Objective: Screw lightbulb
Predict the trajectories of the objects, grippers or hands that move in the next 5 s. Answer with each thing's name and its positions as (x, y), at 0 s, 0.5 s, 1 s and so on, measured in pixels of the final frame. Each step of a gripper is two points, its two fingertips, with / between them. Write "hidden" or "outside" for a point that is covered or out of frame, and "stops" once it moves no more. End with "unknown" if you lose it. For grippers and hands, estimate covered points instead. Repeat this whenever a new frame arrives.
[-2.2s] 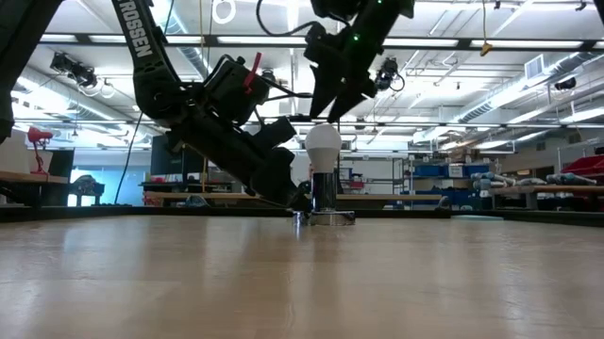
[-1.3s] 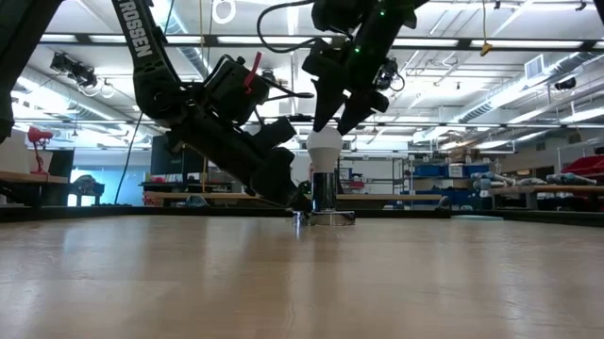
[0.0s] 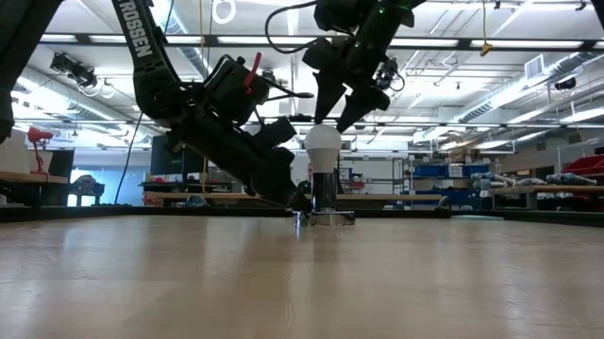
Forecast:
robot's right gripper: (317, 123)/(336, 132) (310, 119)/(330, 130) (314, 129)/(334, 140) (322, 131)/(325, 137) (315, 116)/(324, 123) (312, 127)/(331, 133) (317, 131)/(325, 137) (315, 120)/(315, 123) (314, 120)/(330, 125) (316, 132)/(328, 136) (318, 129)/(314, 128)

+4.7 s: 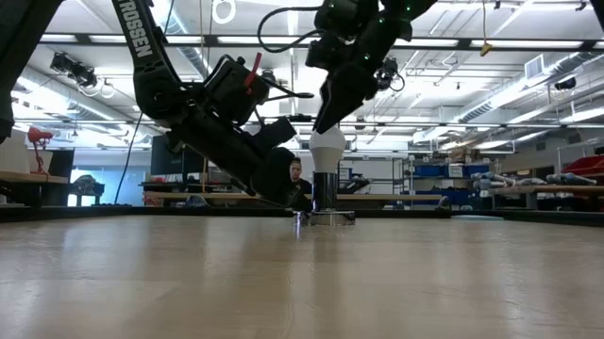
robot's right gripper: (320, 132)/(315, 132) (303, 110)/(309, 115) (310, 136)/(328, 141) (317, 145)/(310, 146) (299, 112)/(309, 119) (314, 139)/(331, 141) (313, 141)/(310, 140) (302, 122)/(306, 124) (303, 117)/(310, 122) (318, 124)/(325, 124) (312, 124)/(329, 130)

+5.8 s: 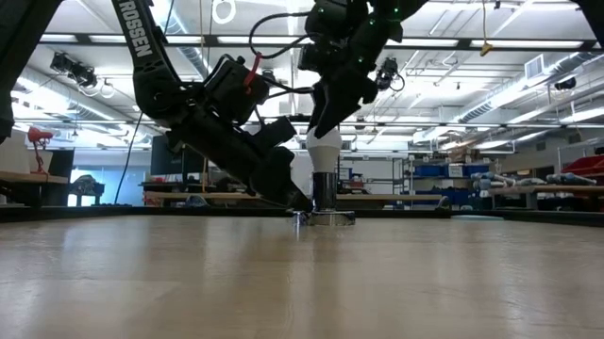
robot's right gripper: (318, 136)/(309, 134) (312, 122)/(324, 127) (313, 141)/(325, 144) (318, 140)/(308, 137) (314, 120)/(325, 123) (318, 143)/(334, 147) (322, 145)/(309, 139) (307, 123)/(314, 124) (302, 135)/(323, 143) (311, 135)/(306, 136) (301, 118)/(306, 120)

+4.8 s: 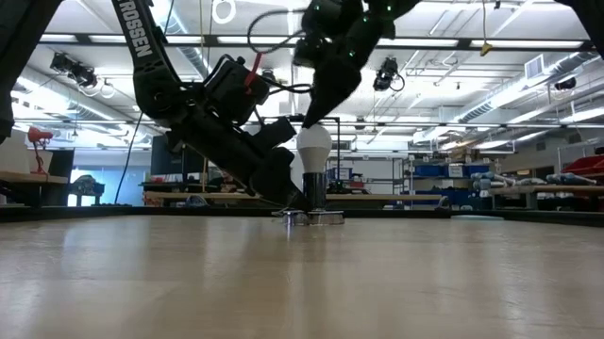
robot's right gripper: (306, 126)/(303, 128) (298, 116)/(309, 121) (304, 119)/(312, 122) (301, 139)/(316, 141) (313, 145)/(303, 143) (304, 133)/(300, 130) (306, 136)/(321, 138) (310, 132)/(304, 135) (302, 116)/(318, 125) (305, 139)/(324, 143) (314, 145)/(313, 145)

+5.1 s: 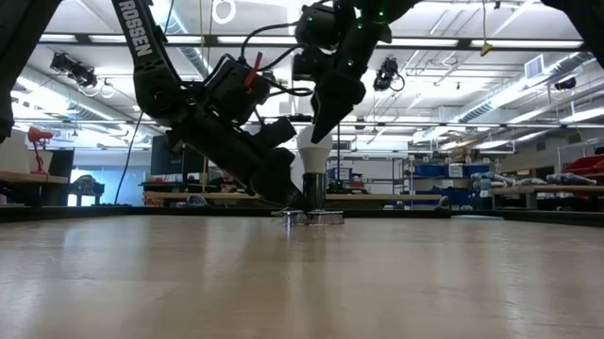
white light bulb: (314, 149) (316, 149) (316, 149) (313, 149) (315, 149) (316, 149) (317, 149) (316, 150) (320, 163) (341, 200) (354, 204)
robot's right gripper: (316, 146)/(311, 145) (303, 118)/(315, 123) (309, 137)/(324, 141) (310, 136)/(310, 137) (302, 118)/(308, 123) (303, 126)/(319, 133) (309, 137)/(316, 142) (314, 135)/(308, 134) (312, 112)/(310, 113) (326, 101)/(324, 103) (355, 170)/(353, 171)

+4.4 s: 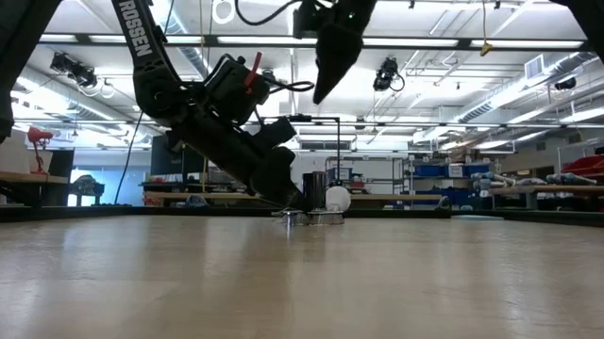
white light bulb: (338, 200) (351, 203) (364, 206) (360, 206) (356, 206) (352, 206) (334, 205) (332, 204) (338, 205) (345, 205) (349, 205)
robot's left gripper: (308, 213)/(308, 213) (309, 211)/(309, 211) (309, 206)/(309, 206) (311, 201)/(311, 201) (321, 185)/(321, 185) (322, 145)/(322, 145) (309, 137)/(309, 137) (292, 131)/(292, 131) (270, 125)/(270, 125) (256, 133)/(256, 133) (224, 124)/(224, 124)
robot's right gripper: (315, 101)/(314, 103) (350, 153)/(348, 154) (375, 194)/(375, 194) (354, 143)/(354, 143) (366, 124)/(366, 124) (383, 123)/(383, 123) (402, 113)/(402, 113) (428, 113)/(428, 113) (459, 97)/(459, 97) (478, 102)/(478, 102) (479, 103)/(479, 103)

